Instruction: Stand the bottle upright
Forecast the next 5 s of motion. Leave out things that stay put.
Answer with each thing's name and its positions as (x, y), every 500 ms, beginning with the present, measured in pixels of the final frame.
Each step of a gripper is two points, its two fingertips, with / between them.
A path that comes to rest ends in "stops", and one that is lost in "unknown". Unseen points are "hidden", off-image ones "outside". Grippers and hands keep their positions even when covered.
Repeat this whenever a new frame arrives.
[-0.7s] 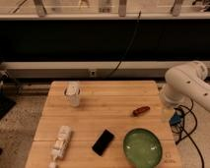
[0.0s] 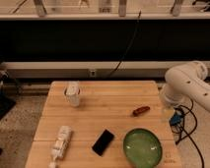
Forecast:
robot's right gripper: (164, 122)/(158, 98) (163, 122)/(158, 98) (163, 122)/(157, 98) (152, 121)/(144, 98) (144, 120)/(135, 97) (136, 120)/(124, 98) (125, 119)/(113, 98) (117, 119)/(103, 100) (111, 120)/(97, 101) (106, 120)/(91, 102) (99, 122)/(83, 105)

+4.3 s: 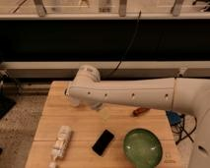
robot's right gripper: (106, 120)/(91, 102) (101, 121)/(86, 104) (98, 123)/(83, 106) (92, 125)/(76, 109) (89, 127)/(72, 112) (87, 130)/(70, 116) (85, 132)/(68, 119) (85, 134)/(66, 122) (82, 136)/(63, 125) (80, 137)/(60, 127) (77, 138)/(57, 129)

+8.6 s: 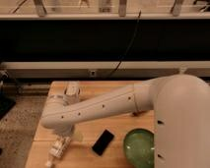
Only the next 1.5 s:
robot's right gripper: (79, 142)/(55, 136) (75, 147)/(51, 142) (73, 149)/(50, 142) (72, 151)/(50, 144)

